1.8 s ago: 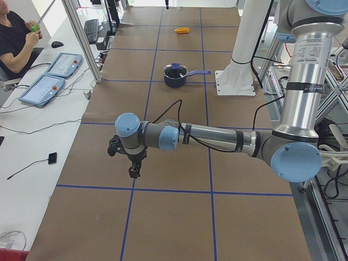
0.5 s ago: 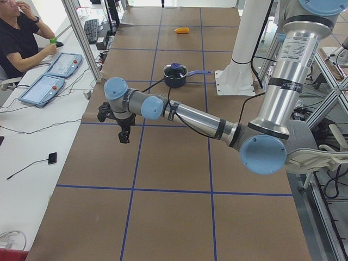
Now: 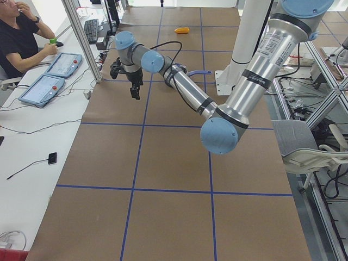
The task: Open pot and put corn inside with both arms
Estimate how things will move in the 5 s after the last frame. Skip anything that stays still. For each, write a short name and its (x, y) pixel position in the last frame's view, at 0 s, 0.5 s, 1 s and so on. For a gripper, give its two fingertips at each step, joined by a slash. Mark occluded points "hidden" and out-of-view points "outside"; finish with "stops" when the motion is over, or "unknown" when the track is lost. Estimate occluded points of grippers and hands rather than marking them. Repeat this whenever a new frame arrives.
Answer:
robot's left gripper: (138, 100)/(141, 87) (154, 77)/(156, 66) (166, 66)/(168, 56) (173, 65)/(175, 56) (174, 66)/(175, 57) (174, 67)/(175, 58) (174, 67)/(175, 58) (174, 68)/(175, 59) (174, 68)/(175, 60) (174, 70)/(175, 61) (174, 71)/(175, 63)
robot's right gripper: (162, 6)/(162, 2) (162, 6)/(162, 2) (164, 7)/(163, 2) (164, 6)/(163, 2) (170, 8)/(170, 4) (176, 15)/(175, 11) (177, 24)/(176, 19) (178, 29)/(177, 24) (180, 32)/(179, 27) stops

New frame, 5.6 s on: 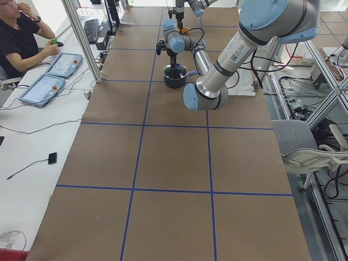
glass lid with blue knob: (176, 70) (171, 69) (167, 68) (163, 74) (159, 79) (157, 93) (155, 108) (153, 122) (154, 130) (155, 137) (154, 136)
yellow corn cob: (182, 30) (182, 30) (182, 30) (182, 30) (182, 29) (179, 32) (177, 36) (175, 40) (177, 48) (179, 56) (179, 60)
robot's left gripper: (175, 70)/(175, 65) (174, 67)/(174, 61) (166, 67)/(167, 61) (161, 70)/(162, 64) (157, 79)/(159, 73) (154, 96)/(157, 88) (152, 112)/(156, 104) (150, 124)/(155, 116) (150, 132)/(155, 124) (152, 137)/(157, 129) (151, 133)/(155, 125)
robot's right gripper: (180, 32)/(179, 28) (181, 33)/(179, 28) (184, 33)/(181, 29) (184, 32)/(183, 30) (183, 31)/(181, 29) (178, 31)/(177, 29) (176, 34)/(174, 32) (176, 43)/(175, 41) (179, 52)/(178, 50) (181, 59)/(179, 57) (181, 61)/(179, 58)

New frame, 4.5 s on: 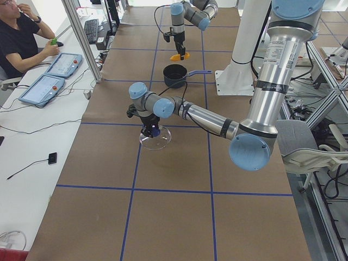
yellow corn cob: (179, 57) (179, 60) (178, 63) (178, 66) (177, 70) (176, 75) (176, 78) stops
robot's left gripper: (152, 137)/(157, 129) (151, 133)/(155, 125) (150, 135)/(154, 127) (150, 135)/(155, 127) (150, 135)/(155, 127) (151, 133)/(156, 125) (150, 135)/(155, 128) (149, 136)/(155, 125) (146, 132)/(153, 120) (137, 135)/(143, 121) (141, 153)/(148, 137)
robot's right gripper: (181, 59)/(179, 57) (181, 61)/(179, 58) (179, 66)/(177, 64) (179, 68)/(177, 65) (180, 68)/(176, 63) (180, 68)/(176, 63) (180, 68)/(176, 63) (180, 68)/(176, 63) (178, 66)/(174, 61) (173, 59)/(170, 54) (159, 41)/(158, 36)

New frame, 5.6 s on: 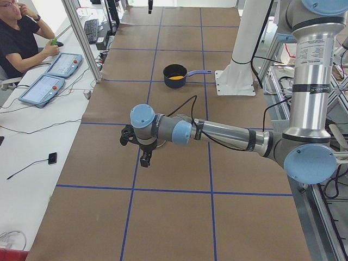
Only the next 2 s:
robot's right gripper: (149, 13)/(149, 7) (162, 6)/outside (172, 4)/outside (177, 7)/(178, 3) (177, 7)/(178, 3)

